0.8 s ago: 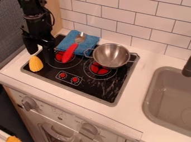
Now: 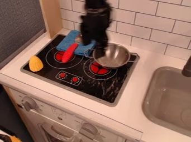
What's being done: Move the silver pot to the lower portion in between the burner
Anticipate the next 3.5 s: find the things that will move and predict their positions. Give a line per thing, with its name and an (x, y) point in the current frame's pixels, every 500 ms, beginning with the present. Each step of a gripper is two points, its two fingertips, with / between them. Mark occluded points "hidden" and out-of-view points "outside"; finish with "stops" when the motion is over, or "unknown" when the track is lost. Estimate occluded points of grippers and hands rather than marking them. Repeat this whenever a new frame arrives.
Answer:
silver pot: (111, 56) (112, 56) (113, 56) (103, 59) (87, 65) (70, 70) (60, 75) (59, 78)
black robot gripper: (86, 44)/(101, 56) (98, 53)/(109, 64) (110, 63)/(117, 72) (106, 70)/(111, 77) (90, 75)/(95, 81) (74, 81)/(79, 84) (64, 83)/(71, 88) (63, 80)/(73, 92)

